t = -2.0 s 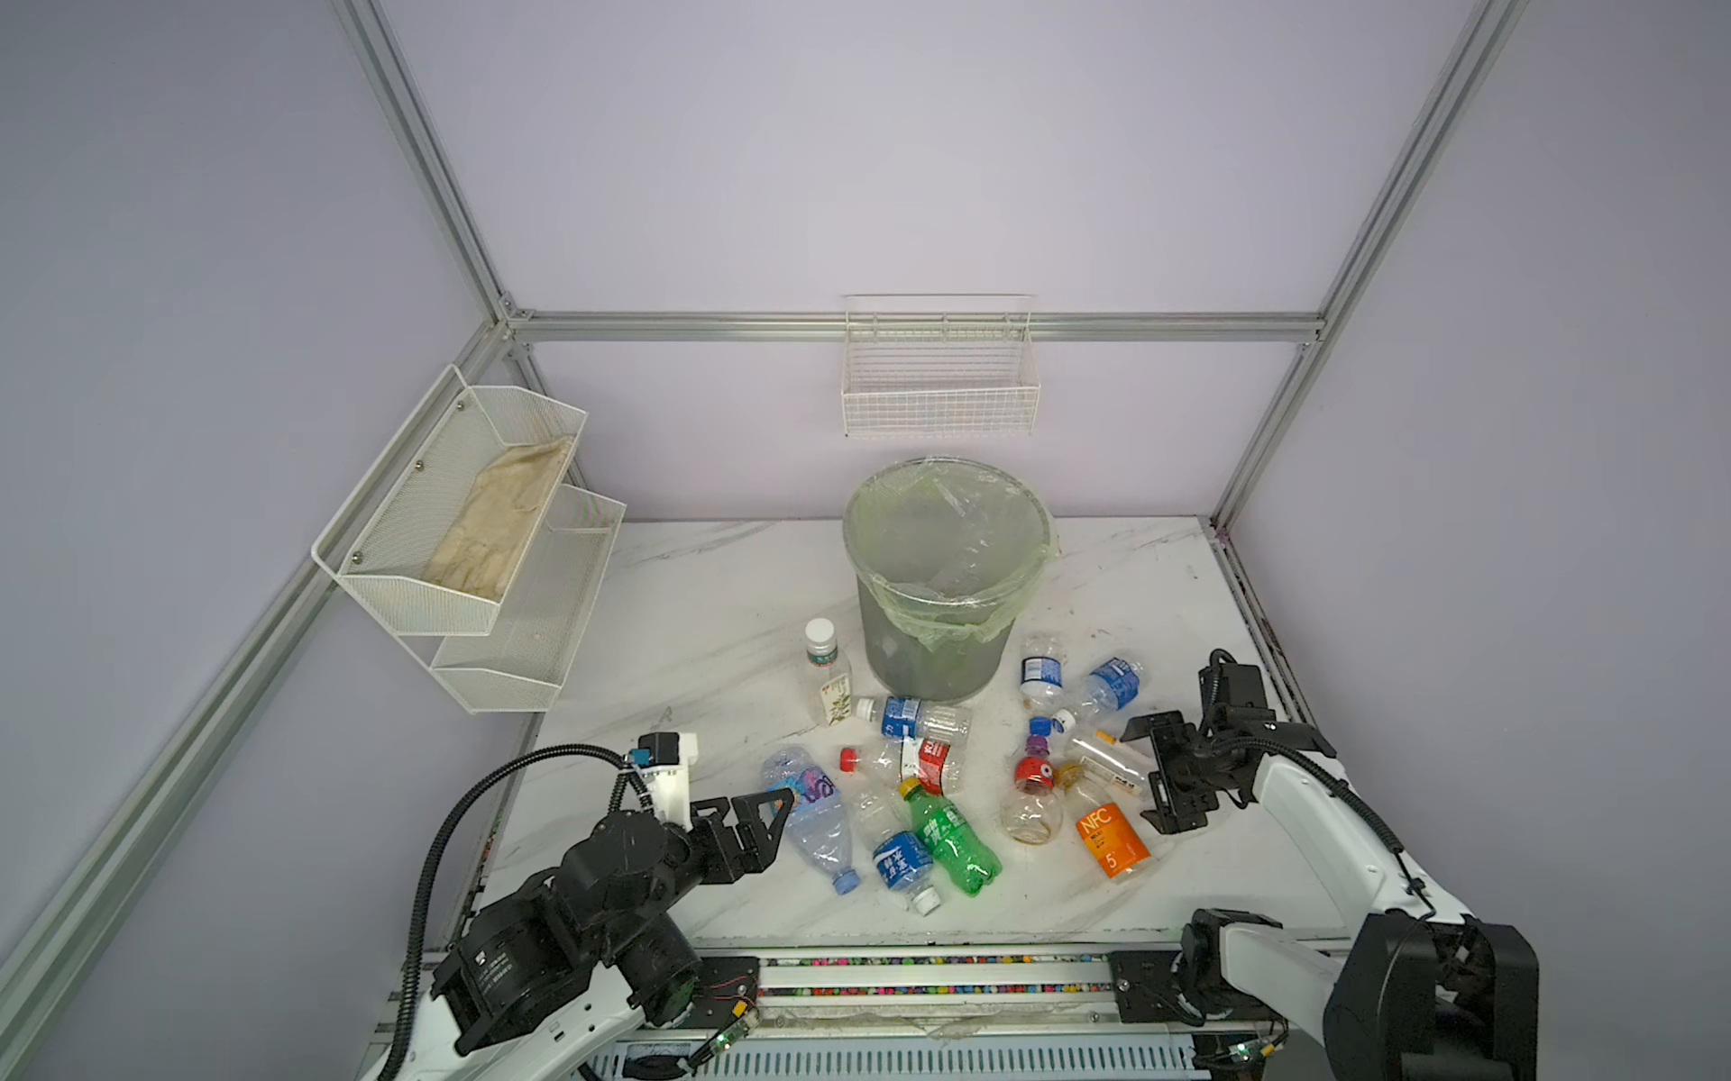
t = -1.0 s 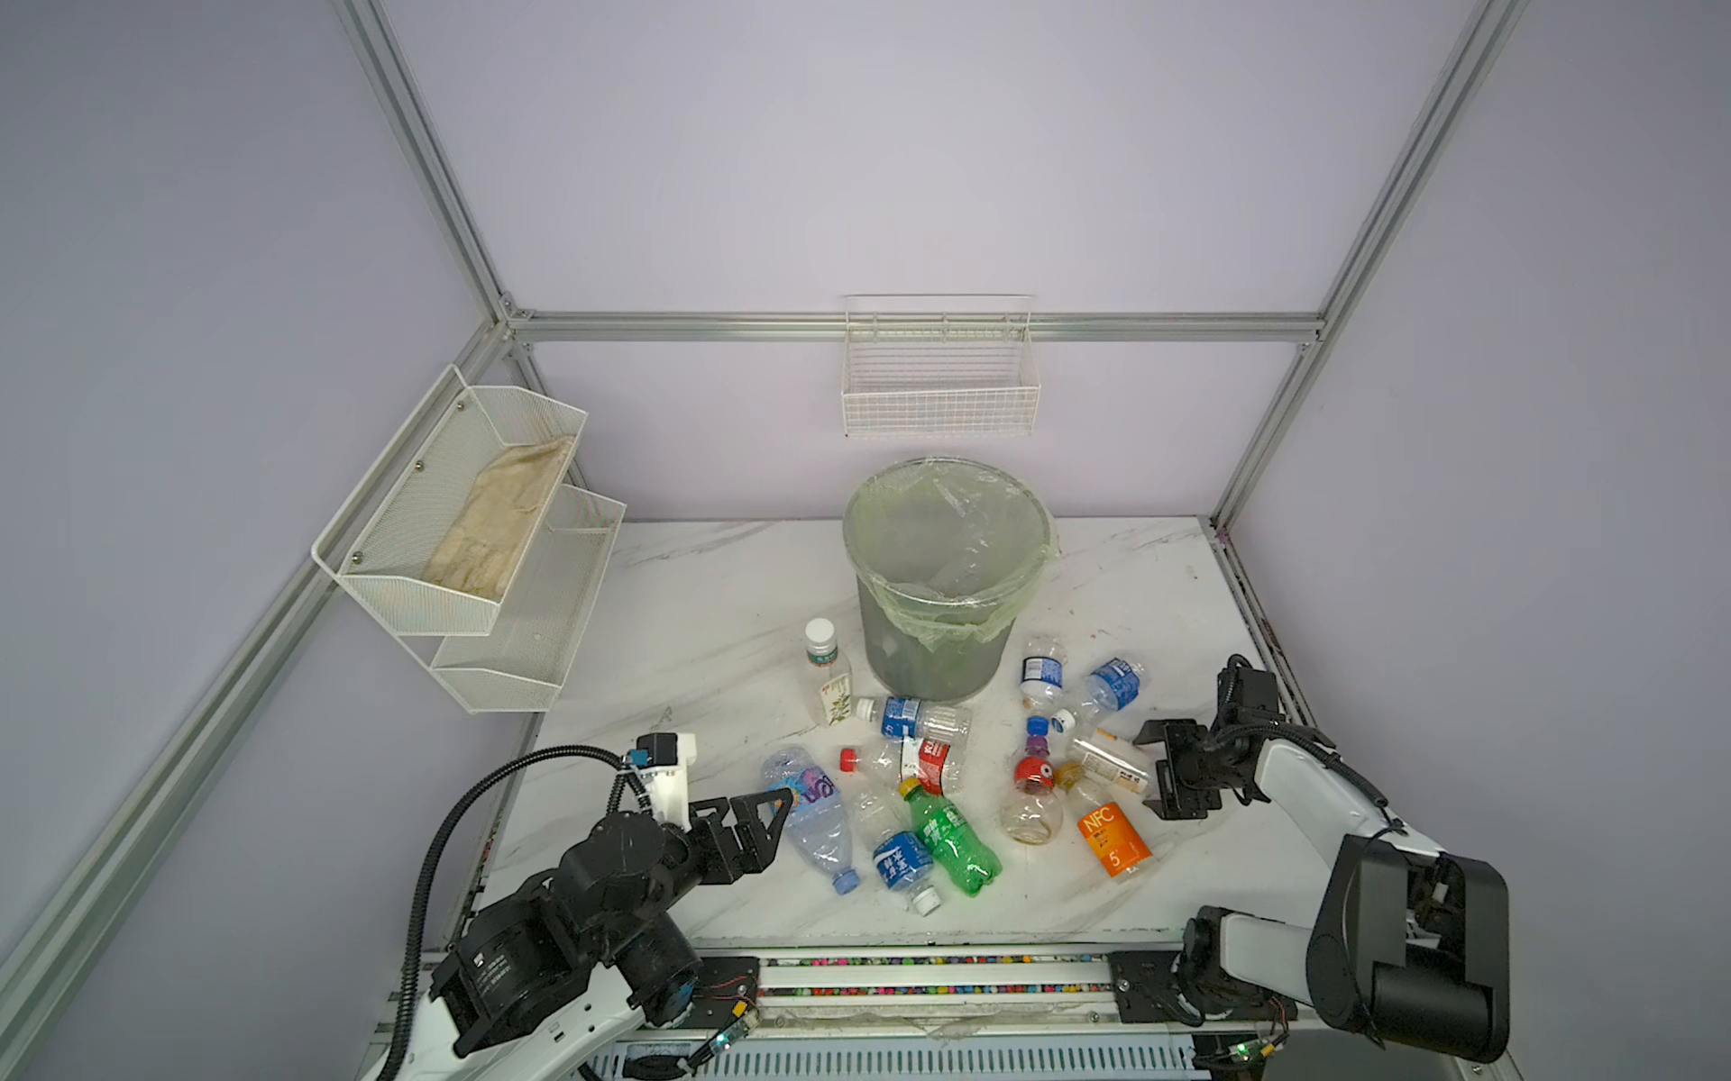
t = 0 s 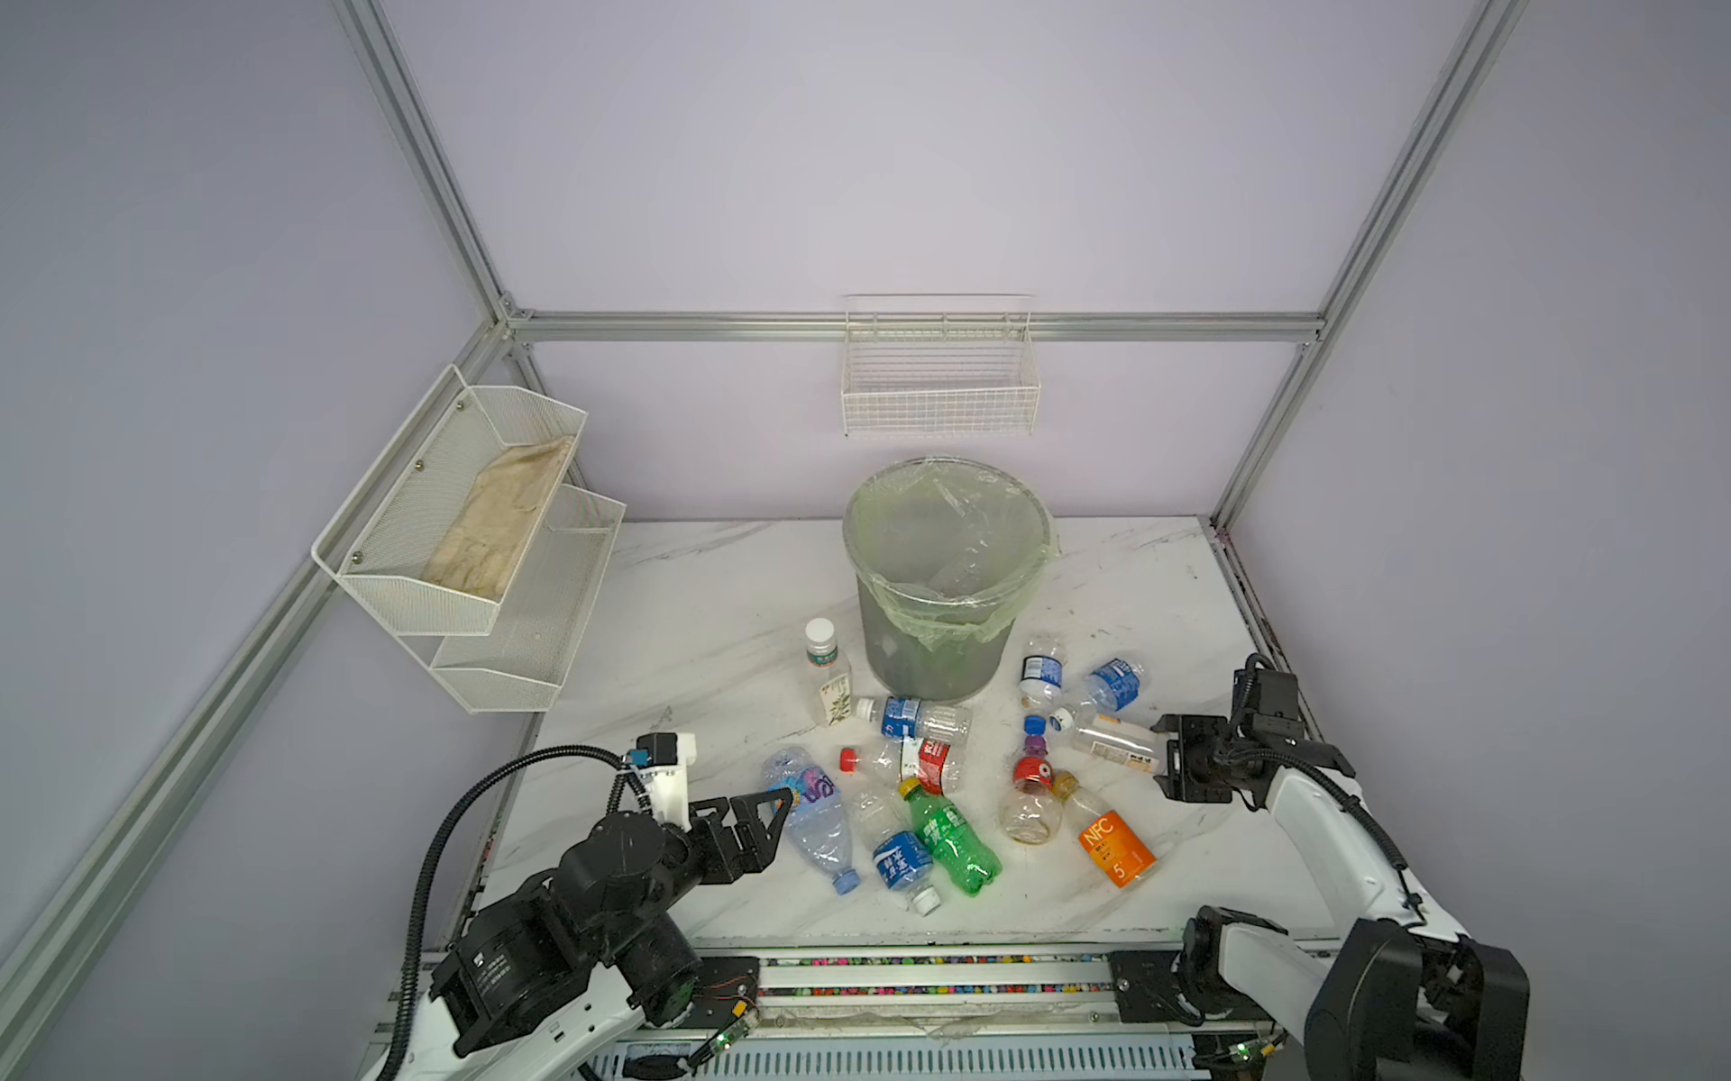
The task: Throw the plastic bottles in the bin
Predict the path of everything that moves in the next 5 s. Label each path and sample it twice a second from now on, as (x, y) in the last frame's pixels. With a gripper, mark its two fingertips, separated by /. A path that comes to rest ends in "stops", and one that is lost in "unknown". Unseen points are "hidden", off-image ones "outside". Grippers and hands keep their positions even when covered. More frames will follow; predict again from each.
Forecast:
clear bottle with yellow and white label: (1112, 740) (1158, 686) (1207, 583) (1239, 545) (1182, 512) (1079, 476) (1000, 453) (949, 503) hidden hidden hidden
robot's left gripper: (731, 803)/(791, 795) (731, 803)/(791, 795) (732, 803)/(793, 795) (741, 803)/(802, 795) (760, 797)/(821, 787) (786, 797)/(848, 791) (781, 796)/(840, 792) (779, 797)/(839, 793) (782, 802)/(847, 799) (807, 821)/(879, 832) (835, 823)/(906, 836)
robot's right gripper: (1157, 732)/(1158, 776) (1191, 669)/(1195, 714) (1228, 571)/(1232, 601) (1275, 532)/(1287, 544) (1248, 487)/(1264, 497) (1105, 447)/(1131, 454) (1008, 434)/(1051, 441) (929, 465)/(1008, 469) (984, 475)/(1069, 481) (1048, 549)/(1125, 563) (1078, 586)/(1148, 607)

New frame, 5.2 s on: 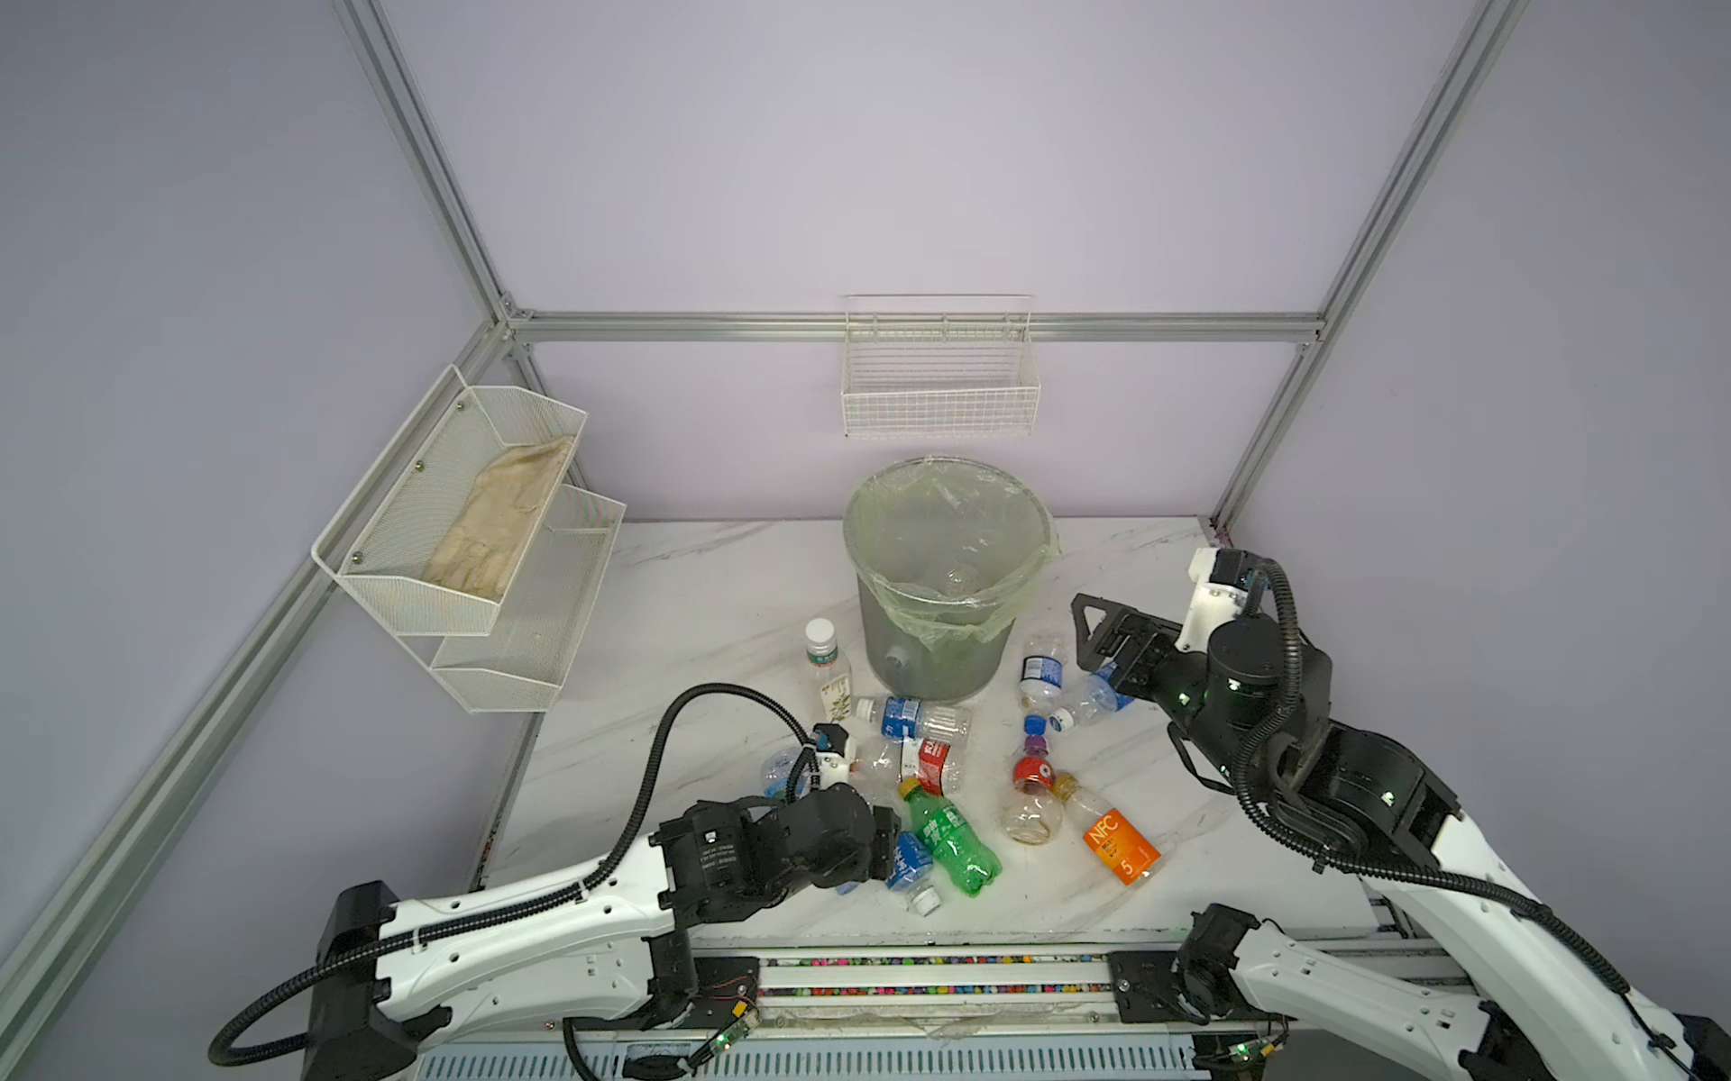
blue-capped bottle with colourful label: (814, 816) (814, 816) (814, 816) (819, 817) (812, 819) (793, 804) (781, 751) (790, 673) (824, 569) (867, 475) (929, 451)
robot's left gripper: (833, 817)/(897, 824) (773, 810)/(827, 797) (773, 827)/(821, 809) (786, 830)/(830, 812) (805, 815)/(818, 809) (776, 823)/(786, 819) (767, 750)/(776, 747) (778, 673)/(787, 671) (806, 553)/(818, 553) (850, 476)/(864, 478) (924, 424)/(939, 427)
robot's right gripper: (1077, 599)/(1145, 621) (1059, 615)/(1126, 637) (1054, 619)/(1120, 641) (1052, 622)/(1119, 645) (1063, 628)/(1128, 651) (1064, 633)/(1128, 657) (1067, 647)/(1130, 671) (1069, 686)/(1131, 710) (1051, 733)/(1112, 755) stops

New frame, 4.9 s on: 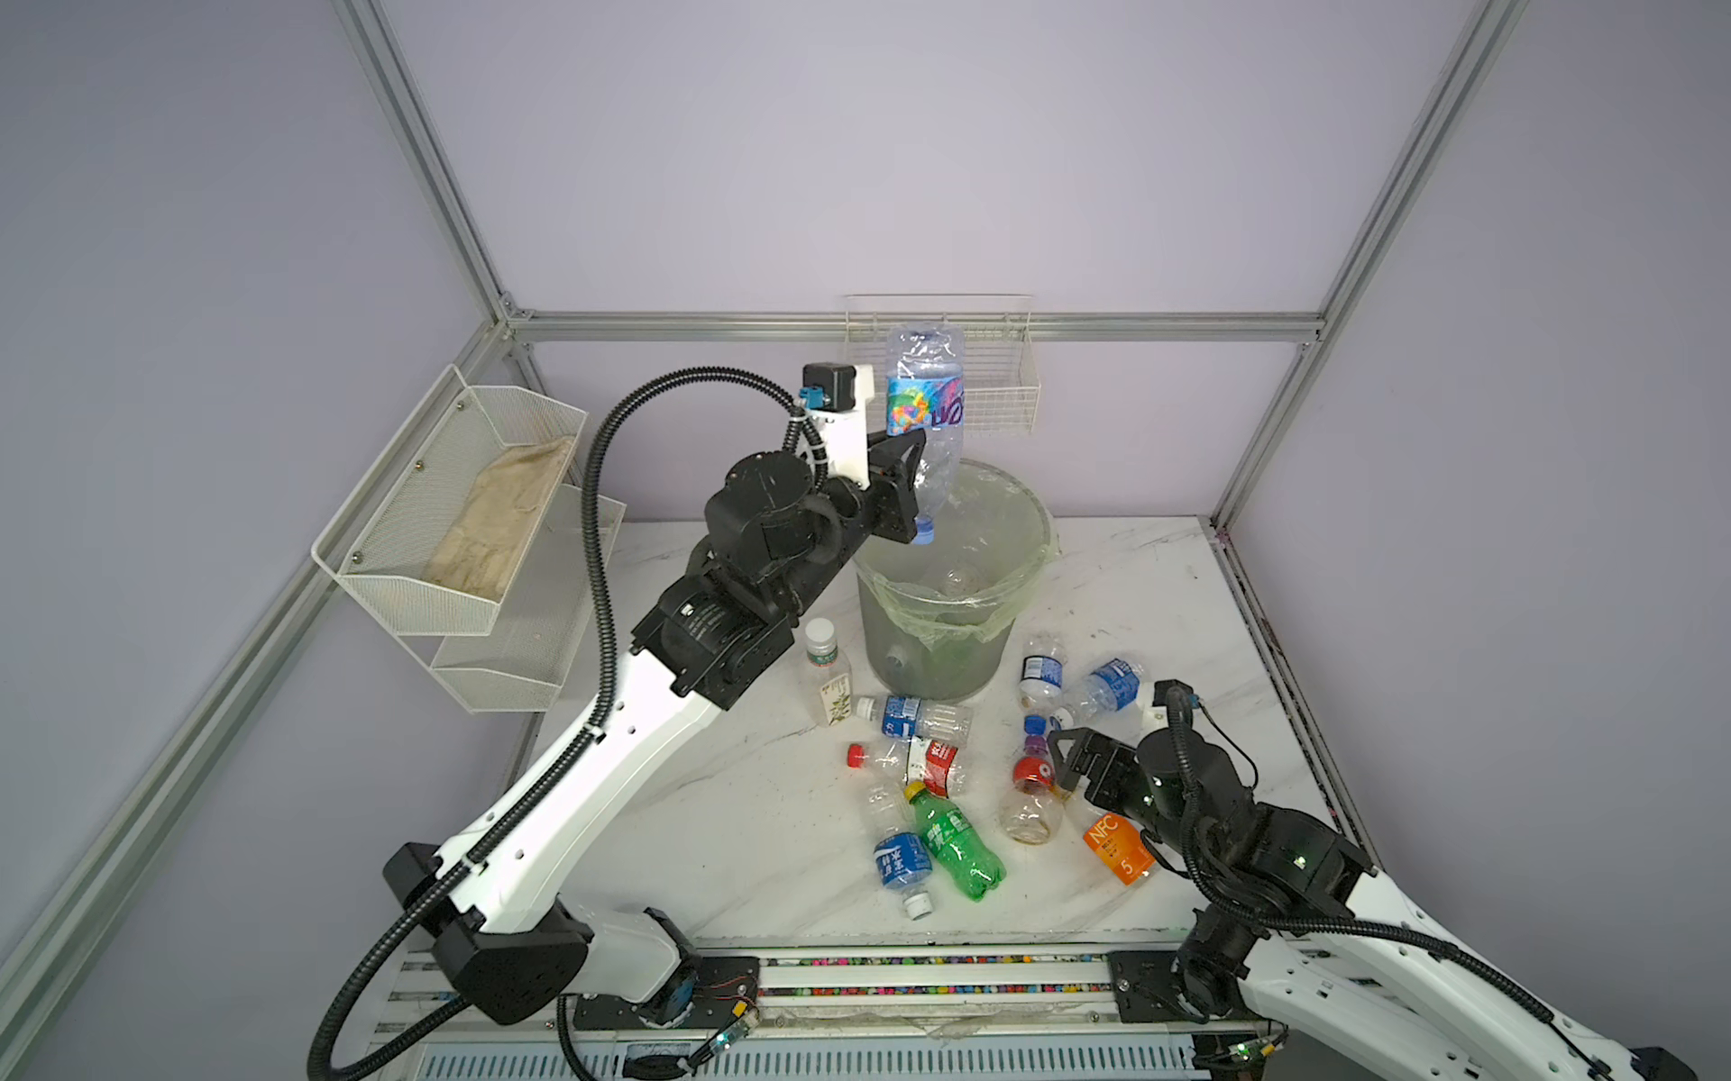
blue-capped bottle with colourful label: (925, 427) (944, 549) (906, 560) stops
green bottle with yellow cap: (955, 840) (955, 840) (955, 840) (955, 840) (955, 840) (955, 840) (955, 840) (950, 845) (952, 848) (949, 844) (1003, 795)
robot's left gripper: (906, 430)/(921, 433) (933, 442)/(1011, 469) (787, 368)/(891, 396) (772, 519)/(860, 546) (742, 610)/(824, 628) (732, 685)/(806, 693) (722, 736)/(790, 734) (727, 757)/(793, 752) (731, 763)/(796, 757) stops
robot's right gripper: (1051, 736)/(1110, 760) (1066, 742)/(1124, 766) (1043, 747)/(1103, 770) (1023, 755)/(1081, 774) (1003, 773)/(1055, 787) (961, 810)/(1016, 810) (918, 835)/(978, 826) (923, 832)/(969, 826) (921, 842)/(971, 834) (919, 840)/(960, 832) (921, 800)/(961, 793)

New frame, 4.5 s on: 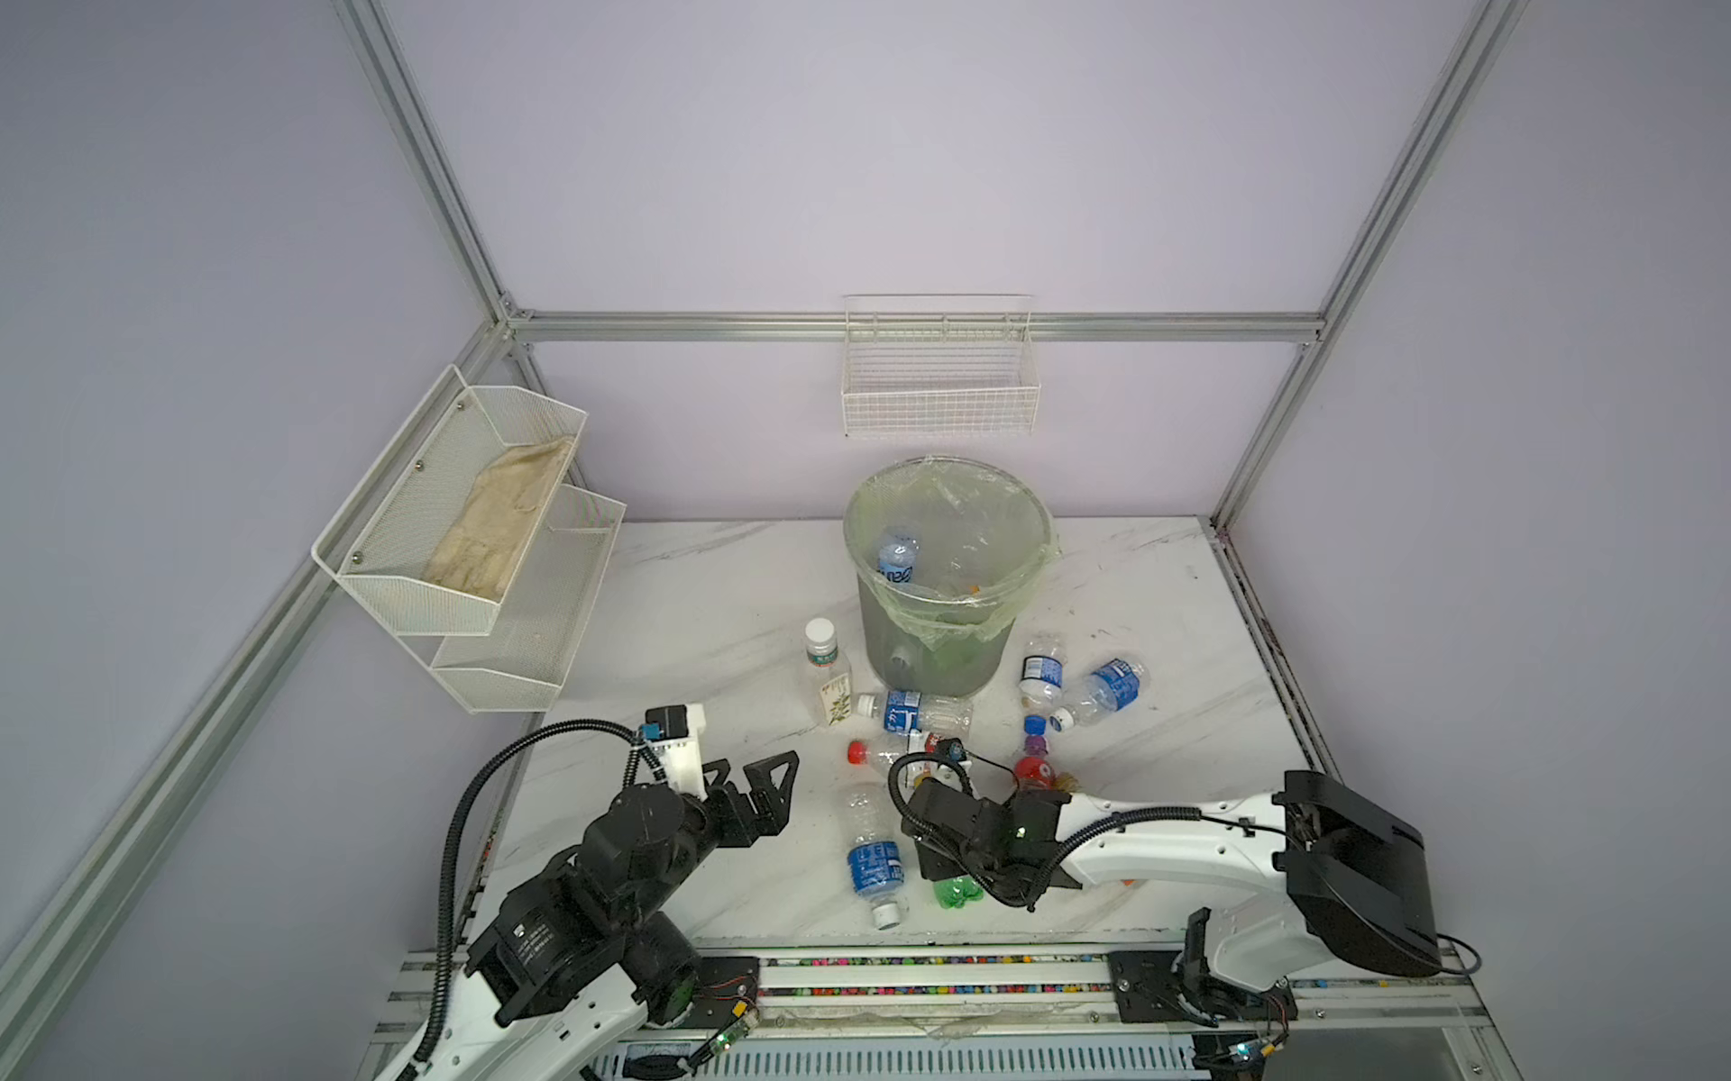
green bottle with yellow cap: (949, 843) (1007, 791) (1065, 736) (1126, 628) (1108, 534) (1031, 478) (977, 463) (945, 546) stops
white-capped bottle with blue label: (871, 854) (884, 851) (896, 848) stops
robot's left gripper: (731, 763)/(796, 757) (734, 770)/(798, 763) (738, 776)/(801, 768) (743, 778)/(806, 770) (744, 779)/(807, 771) (745, 779)/(808, 771) (744, 778)/(808, 772) (746, 780)/(809, 774) (773, 809)/(834, 806) (817, 840)/(883, 845) (847, 842)/(913, 845)
robot's right gripper: (918, 839)/(959, 831) (923, 795)/(963, 788) (1031, 724)/(1059, 721) (1103, 603)/(1143, 610) (1063, 509)/(1121, 517) (1002, 448)/(1064, 451) (923, 446)/(1004, 446) (961, 454)/(1045, 456) (1003, 546)/(1079, 550) (1023, 598)/(1095, 605) (1030, 622)/(1099, 632)

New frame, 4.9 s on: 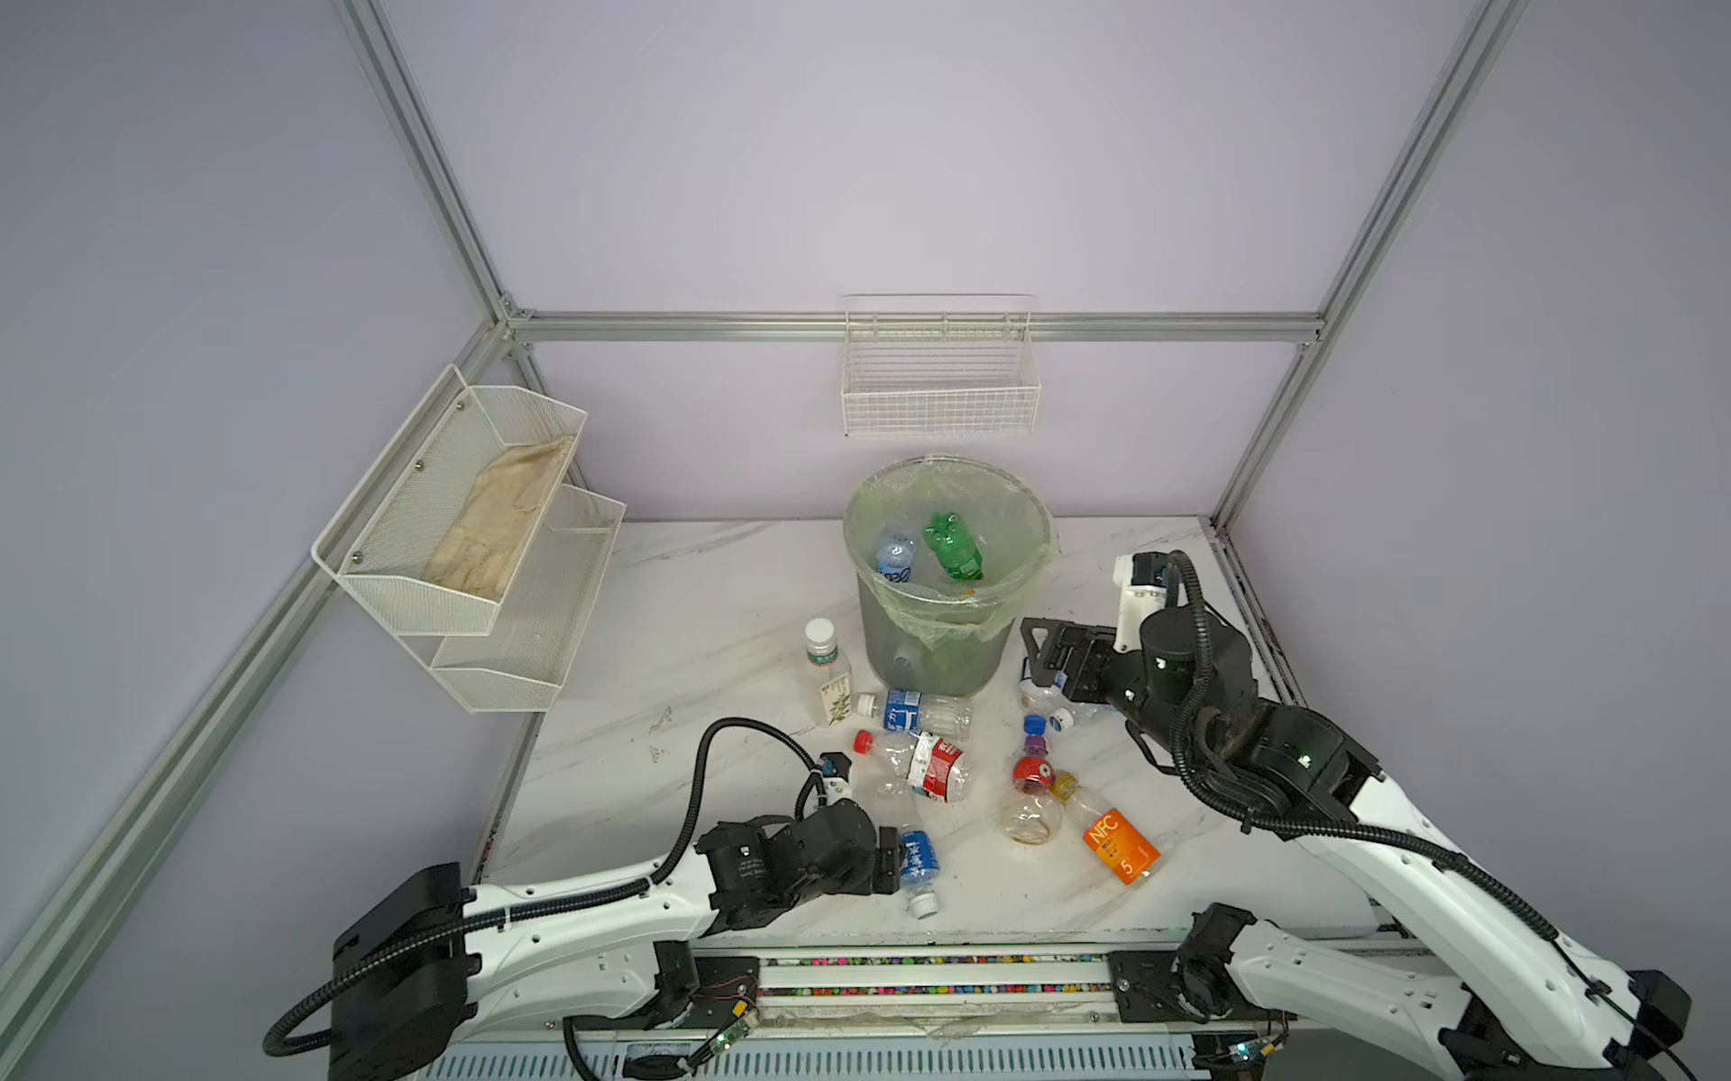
white-capped bottle with blue label: (909, 846) (904, 848) (900, 850) (893, 837) (853, 799) (819, 760) (813, 712) (852, 657) (890, 570) (920, 527) (922, 478)
robot's left gripper: (837, 845)/(902, 848) (866, 836)/(931, 840) (882, 839)/(943, 842) (890, 824)/(919, 824) (844, 779)/(873, 778) (788, 744)/(819, 746) (798, 692)/(832, 701) (841, 629)/(880, 642) (877, 544)/(917, 558) (907, 496)/(946, 510) (914, 446)/(949, 455)
robot's right gripper: (1026, 623)/(1095, 632) (1042, 627)/(1110, 638) (1052, 632)/(1121, 643) (1055, 644)/(1123, 655) (1057, 664)/(1124, 677) (1055, 683)/(1120, 698) (1052, 698)/(1115, 713) (1058, 706)/(1119, 723) (1059, 713)/(1120, 730) stops

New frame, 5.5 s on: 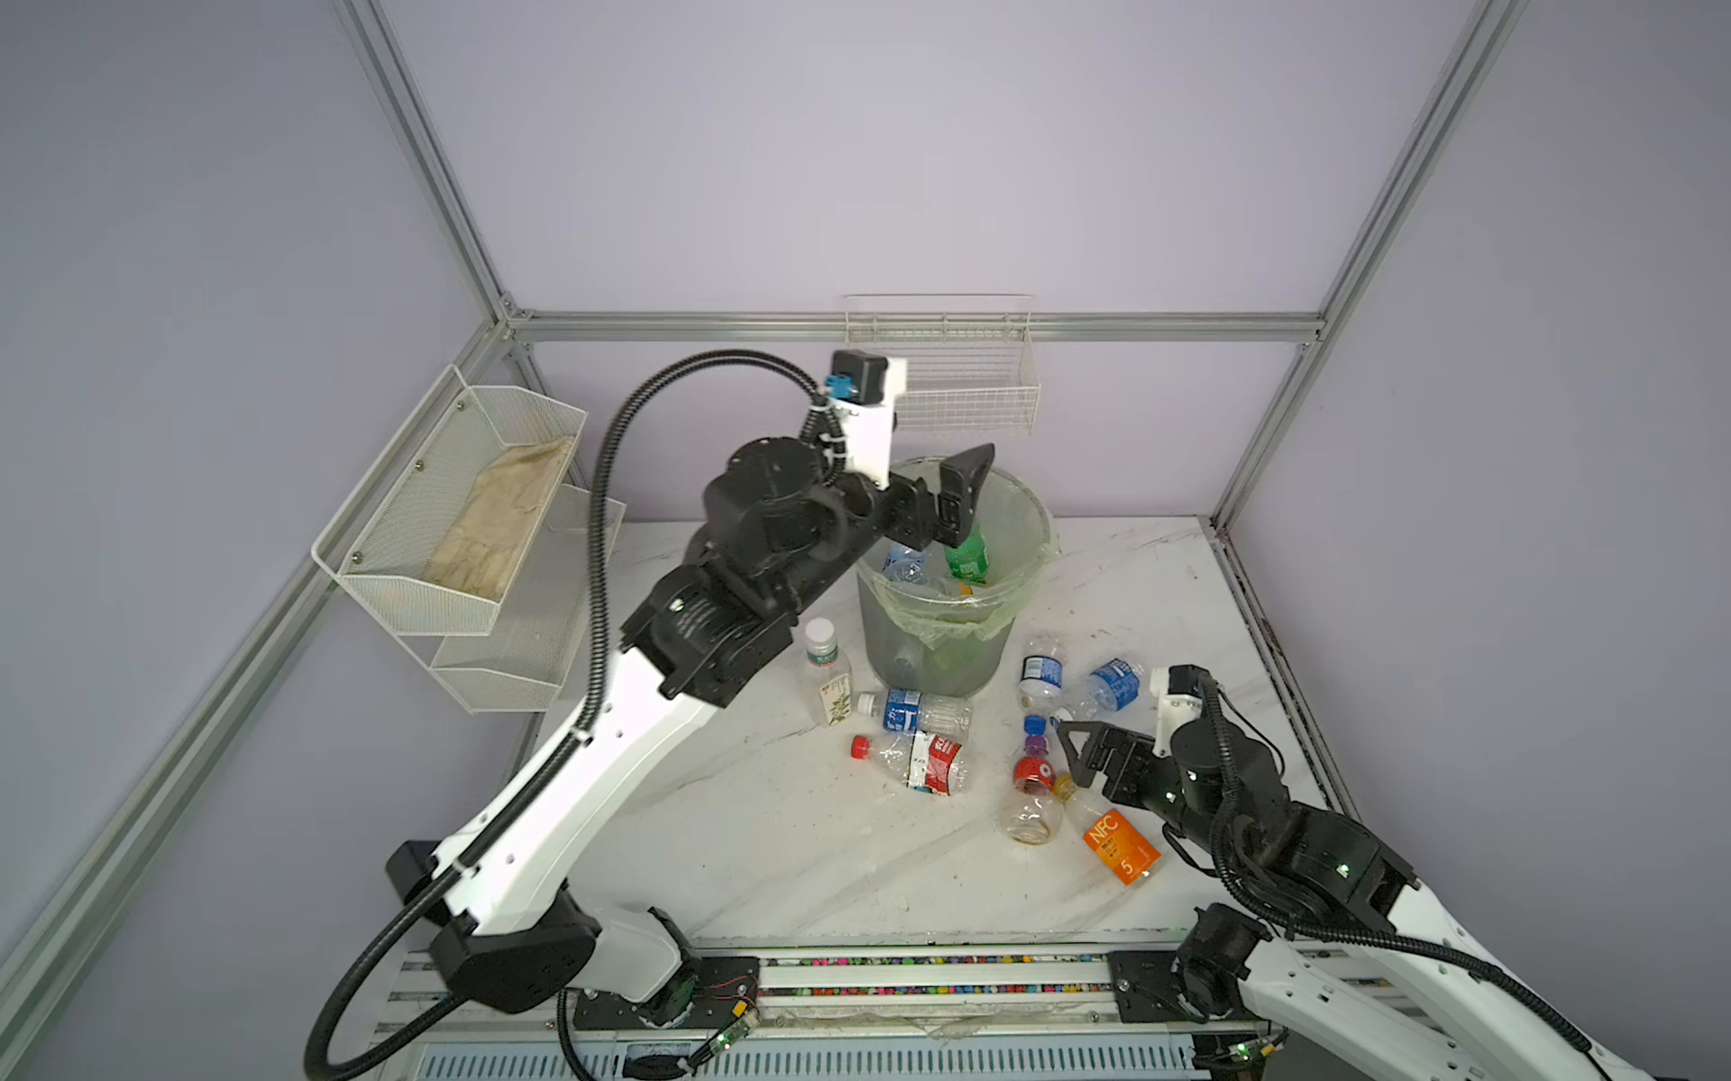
purple-capped bottle with red label: (1030, 792) (1030, 792) (1030, 792) (1030, 792) (1030, 792) (1018, 782) (1025, 781) (1039, 743) (1043, 723) (1053, 715) (1076, 594)
robot's left gripper: (894, 416)/(986, 447) (819, 473)/(908, 507) (772, 591)/(851, 617) (744, 664)/(817, 680) (731, 705)/(799, 715) (722, 723)/(788, 729) (721, 727)/(786, 731) (720, 730)/(784, 733) (719, 741)/(781, 742) stops
robot's right gripper: (1060, 727)/(1121, 744) (1051, 731)/(1114, 752) (1026, 754)/(1092, 775) (1009, 769)/(1071, 789) (998, 791)/(1058, 809) (985, 774)/(1032, 789) (996, 772)/(1043, 788) (1007, 734)/(1049, 751) (1010, 728)/(1027, 730) (1027, 726)/(1041, 723) (1043, 593)/(1092, 596)

